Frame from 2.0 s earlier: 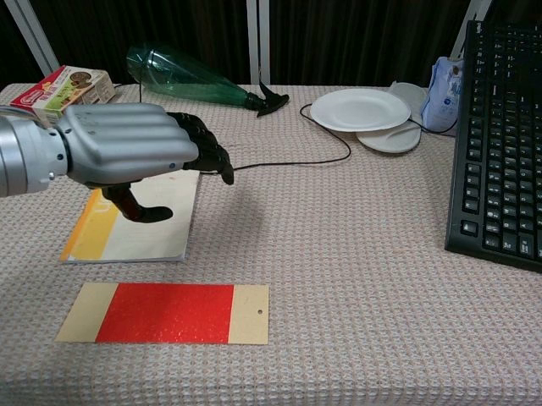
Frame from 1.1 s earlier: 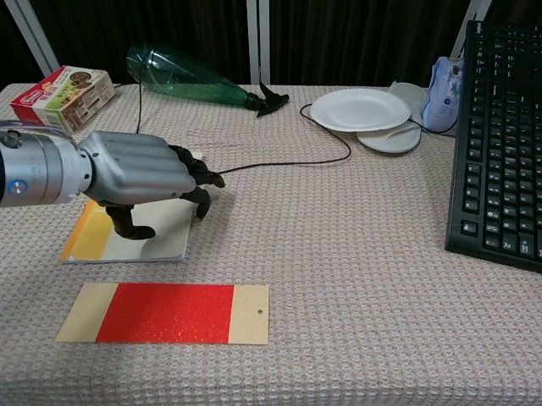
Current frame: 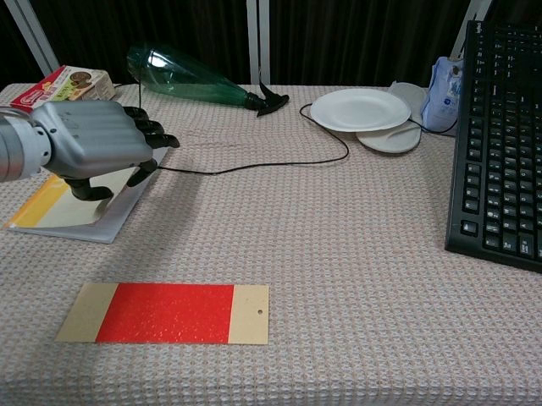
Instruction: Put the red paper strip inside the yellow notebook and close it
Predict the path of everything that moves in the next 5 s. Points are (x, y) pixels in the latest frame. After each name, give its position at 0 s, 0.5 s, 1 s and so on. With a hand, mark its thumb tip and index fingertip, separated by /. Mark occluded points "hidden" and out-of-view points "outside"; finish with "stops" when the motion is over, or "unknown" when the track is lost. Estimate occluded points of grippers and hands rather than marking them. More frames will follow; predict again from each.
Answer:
yellow notebook: (91, 187) (91, 184) (105, 185) (170, 189) (177, 185) (131, 176) (102, 172) (104, 183) stops
five-fingered robot hand: (112, 194)/(130, 185) (94, 167)/(116, 156) (124, 139)/(127, 149) (189, 132)/(192, 143) (165, 117)/(174, 130) (49, 135)/(96, 121) (21, 123)/(82, 92) outside (69, 239)/(122, 186) (104, 285)/(151, 225) (122, 333)/(171, 261)

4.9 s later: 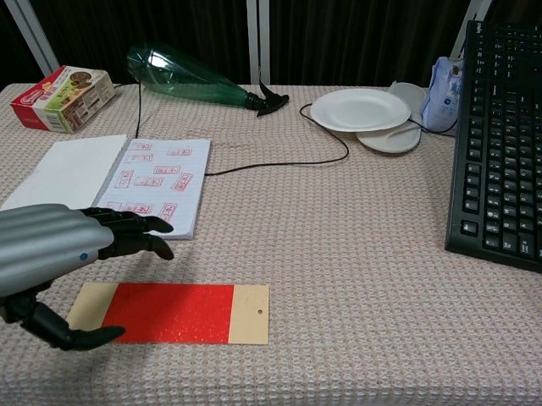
red paper strip with tan ends: (167, 313) (167, 313) (167, 314) (159, 313) (150, 267) (140, 189) (155, 154) (161, 160) (158, 171) (158, 175) (158, 175)
five-fingered robot hand: (124, 330)/(171, 258) (113, 346)/(172, 272) (126, 348)/(173, 279) (118, 342)/(164, 282) (111, 296)/(154, 241) (108, 218)/(141, 168) (126, 176)/(158, 137) (128, 170)/(169, 141) (112, 163)/(161, 127) (143, 127)/(177, 125) (187, 124)/(202, 148)

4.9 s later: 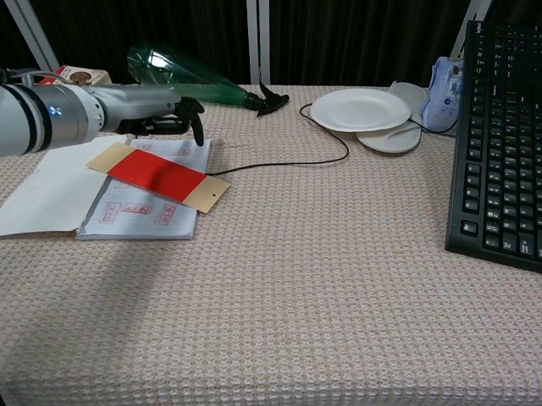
red paper strip with tan ends: (158, 175) (158, 175) (157, 177) (147, 184) (137, 189) (137, 189) (107, 193) (99, 194) (99, 194) (104, 194) (107, 194)
five-fingered robot hand: (185, 120)/(201, 145) (197, 142)/(209, 163) (205, 161)/(212, 182) (193, 173)/(201, 198) (175, 175)/(188, 200) (162, 166)/(177, 190) (123, 173)/(140, 198) (75, 144)/(97, 166) (50, 139)/(72, 159) (70, 140)/(89, 160) (108, 136)/(125, 155)

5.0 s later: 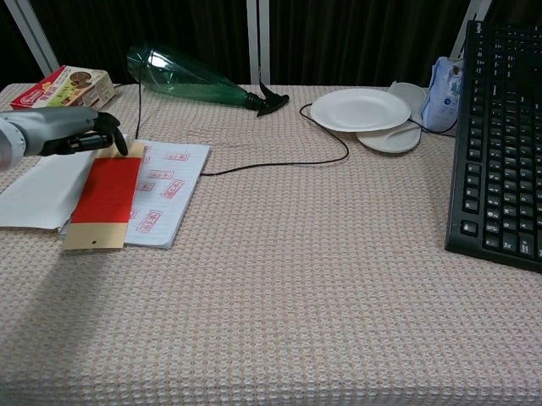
red paper strip with tan ends: (107, 194) (108, 194) (113, 195) (112, 195) (112, 195) (121, 196) stops
five-fingered robot hand: (108, 136)/(125, 155) (93, 140)/(108, 158) (121, 148)/(134, 164) (107, 131)/(124, 147) (84, 140)/(100, 157) (99, 144)/(113, 162) (123, 142)/(137, 160) (137, 167)/(150, 155) (132, 220)/(169, 170) (114, 255)/(168, 189) (100, 254)/(152, 191)

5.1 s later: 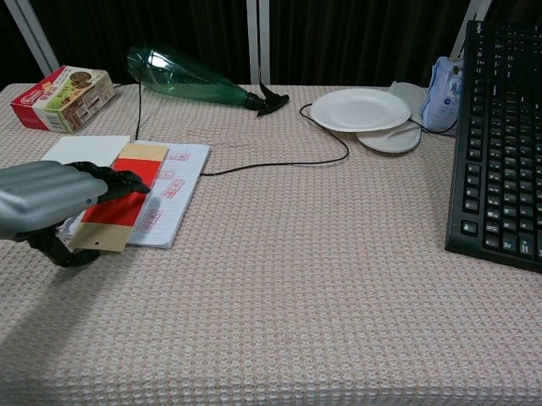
red paper strip with tan ends: (121, 195) (121, 191) (121, 188) (121, 188) (121, 188) (121, 188) (121, 188) (110, 188) (104, 188) stops
five-fingered robot hand: (98, 252)/(149, 190) (92, 246)/(140, 185) (90, 240)/(135, 182) (92, 242)/(140, 181) (120, 175)/(160, 173) (146, 167)/(176, 173) (142, 176)/(169, 184) (124, 175)/(149, 183) (117, 171)/(144, 178) (85, 191)/(115, 169) (31, 226)/(63, 164)

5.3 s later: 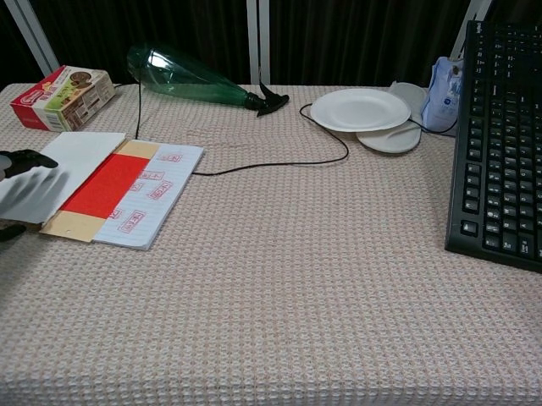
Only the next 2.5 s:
yellow notebook: (90, 186) (90, 186) (116, 167) (150, 182) (176, 194) (176, 195)
red paper strip with tan ends: (103, 188) (103, 188) (130, 184) (142, 190) hidden hidden
five-fingered robot hand: (25, 228)/(57, 166) (41, 222)/(61, 151) (75, 206)/(109, 117) (113, 185)/(156, 90) (144, 179)/(183, 91) (137, 179)/(171, 93)

